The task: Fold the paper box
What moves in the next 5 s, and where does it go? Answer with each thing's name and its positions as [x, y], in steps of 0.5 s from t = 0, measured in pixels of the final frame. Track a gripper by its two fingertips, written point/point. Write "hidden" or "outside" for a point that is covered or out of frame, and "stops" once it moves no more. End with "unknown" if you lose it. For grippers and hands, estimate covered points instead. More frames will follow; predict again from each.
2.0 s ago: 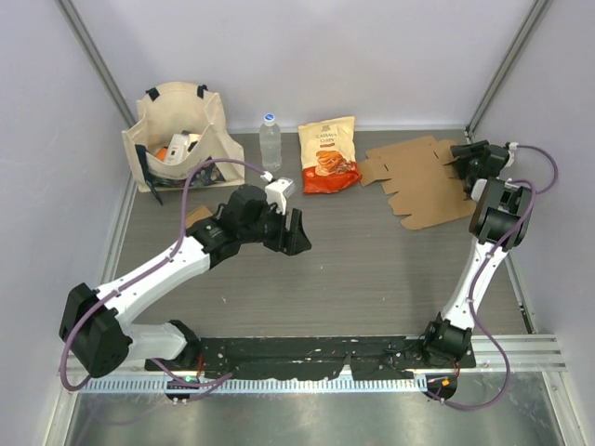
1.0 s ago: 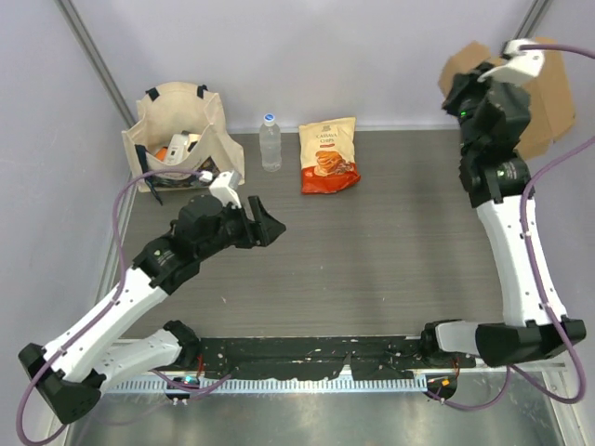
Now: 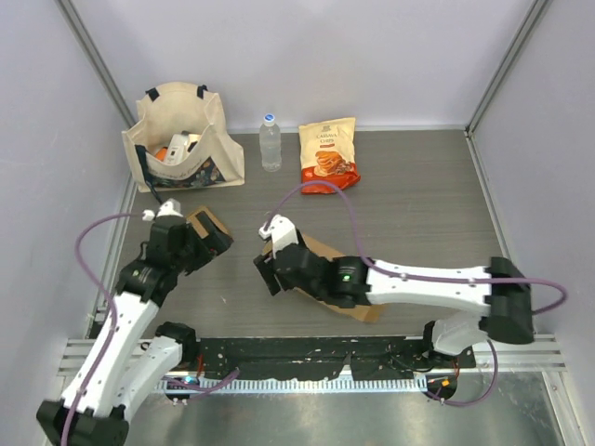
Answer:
brown cardboard box blank: [325, 280] [318, 290] [311, 303] [304, 287] [298, 274] [294, 271] [292, 268] [292, 263] [291, 256] stops
robot's left gripper: [206, 256]/[231, 238] [250, 236]/[270, 227] [273, 249]/[277, 248] [275, 235]/[275, 235] [250, 200]/[264, 199] [285, 196]/[287, 196] [302, 210]/[305, 209] [259, 204]/[274, 204] [243, 224]/[245, 224] [252, 228]/[253, 228] [261, 236]/[261, 236]
robot's right gripper: [265, 271]/[287, 254] [329, 234]/[349, 232] [321, 246]/[336, 244] [312, 255]/[314, 254] [310, 237]/[310, 237] [306, 232]/[306, 231] [303, 229]/[303, 229] [306, 224]/[306, 223] [306, 221]/[306, 221] stops

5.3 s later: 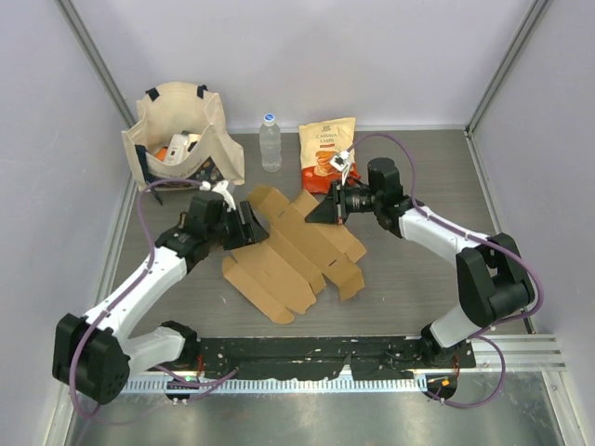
brown cardboard box blank: [292, 253] [300, 255] [309, 258] [316, 254] [322, 242] [326, 234] [327, 235] [330, 237] [334, 240] [338, 242] [331, 236]
robot's left gripper: [249, 237]/[267, 233] [271, 206]/[291, 209] [287, 199]/[304, 205] [301, 201]/[301, 201] [289, 203]/[289, 203] [286, 199]/[286, 199] [288, 202]/[288, 202] [291, 203]/[291, 203] [273, 206]/[293, 211] [256, 223]/[277, 220] [274, 233]/[288, 232]
robot's right gripper: [306, 219]/[306, 219] [315, 220]/[315, 220] [317, 225]/[317, 225] [316, 220]/[317, 219] [325, 192]/[352, 197] [320, 183]/[332, 208] [319, 173]/[326, 193] [316, 185]/[323, 200] [323, 204]/[323, 205] [326, 204]/[326, 206] [324, 197]/[324, 199]

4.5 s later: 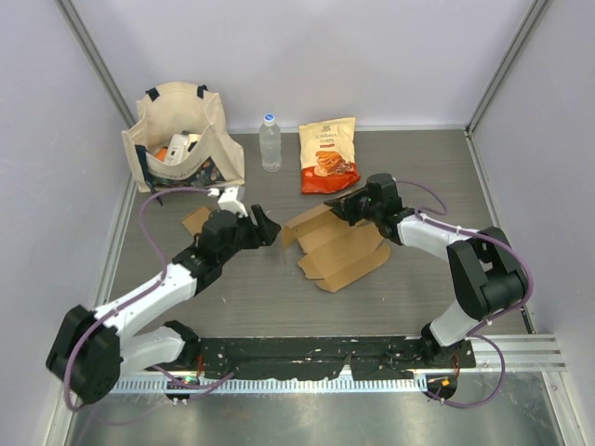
brown cardboard box blank: [338, 242] [330, 235] [328, 236] [329, 239] [333, 241] [336, 241] [336, 241] [339, 246] [342, 252] stops
robot's left gripper: [261, 227]/[280, 225] [268, 236]/[286, 234] [249, 219]/[266, 214] [268, 212]/[272, 211] [292, 218]/[294, 218] [272, 228]/[289, 228] [268, 233]/[280, 233] [294, 234]/[294, 234] [306, 241]/[307, 241] [288, 250]/[301, 251] [264, 242]/[280, 242]
robot's right gripper: [326, 203]/[326, 205] [323, 196]/[324, 198] [323, 203]/[323, 204] [320, 199]/[320, 200] [321, 200]/[322, 202] [323, 202]/[323, 203] [323, 201]/[323, 202] [330, 205]/[330, 206] [333, 212]/[333, 213] stops

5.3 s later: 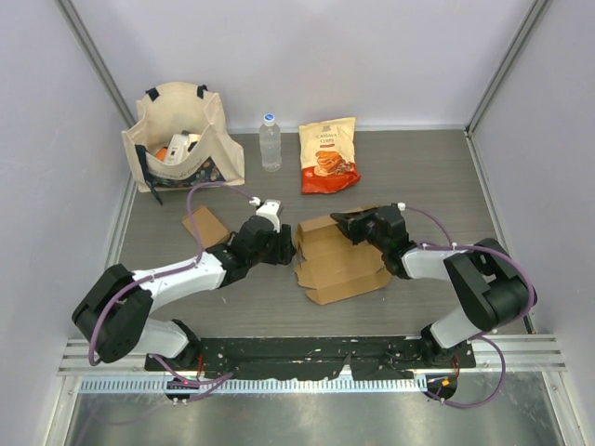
robot's left gripper: [278, 247]/[294, 250] [292, 246]/[307, 251] [294, 253]/[310, 258] [298, 244]/[312, 247] [301, 240]/[308, 240] [300, 239]/[304, 239] [283, 251]/[306, 255] [283, 246]/[304, 249] [294, 245]/[312, 249] [297, 241]/[306, 243] [296, 238]/[297, 239]
robot's right gripper: [332, 216]/[332, 217] [334, 221]/[334, 222] [335, 226]/[335, 227] [335, 226]/[335, 227] [334, 225]/[334, 226] [335, 225]/[335, 225] [335, 225]/[334, 231] [332, 221]/[342, 236] [365, 228]/[383, 232] [358, 221]/[376, 224] [354, 221]/[359, 223]

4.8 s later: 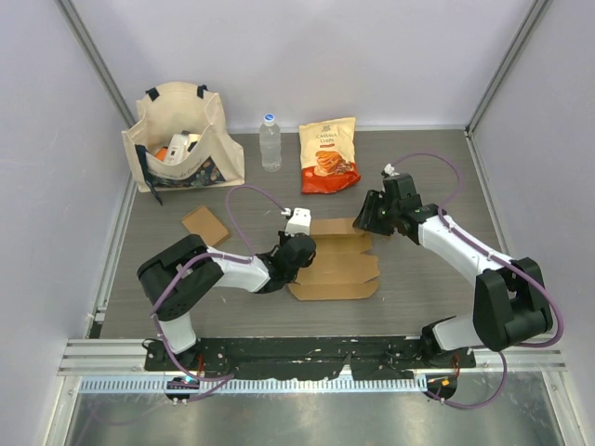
robot's left gripper: [298, 240]/[300, 241] [293, 239]/[294, 239] [290, 238]/[292, 238] [289, 240]/[290, 240] stops
robot's right gripper: [355, 225]/[366, 228] [355, 223]/[355, 223] [364, 214]/[373, 218] [369, 243]/[369, 243] [356, 244]/[356, 244] [348, 247]/[348, 247] [361, 218]/[380, 217] [375, 239]/[375, 239] [357, 247]/[358, 247] [343, 240]/[344, 241] [355, 227]/[373, 227]

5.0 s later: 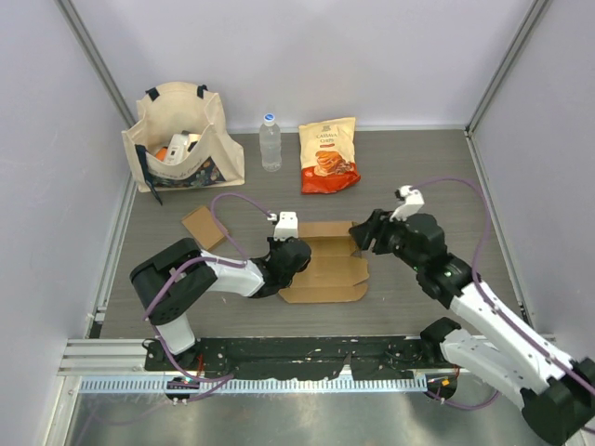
robot's left gripper: [288, 243]/[289, 243] [288, 243]/[290, 243] [289, 242]/[291, 242] [289, 242]/[291, 242] [289, 242]/[291, 242] [289, 242]/[291, 242] [287, 242]/[289, 242] [285, 242]/[287, 242] [284, 244]/[286, 244] [285, 244]/[287, 244] [268, 245]/[296, 246]
robot's right gripper: [351, 230]/[368, 229] [395, 238]/[415, 241] [372, 230]/[388, 228] [356, 239]/[371, 234] [349, 248]/[363, 243] [343, 241]/[353, 237] [350, 232]/[351, 232] [346, 231]/[352, 232] [339, 243]/[367, 242] [344, 269]/[357, 278] [345, 274]/[345, 274]

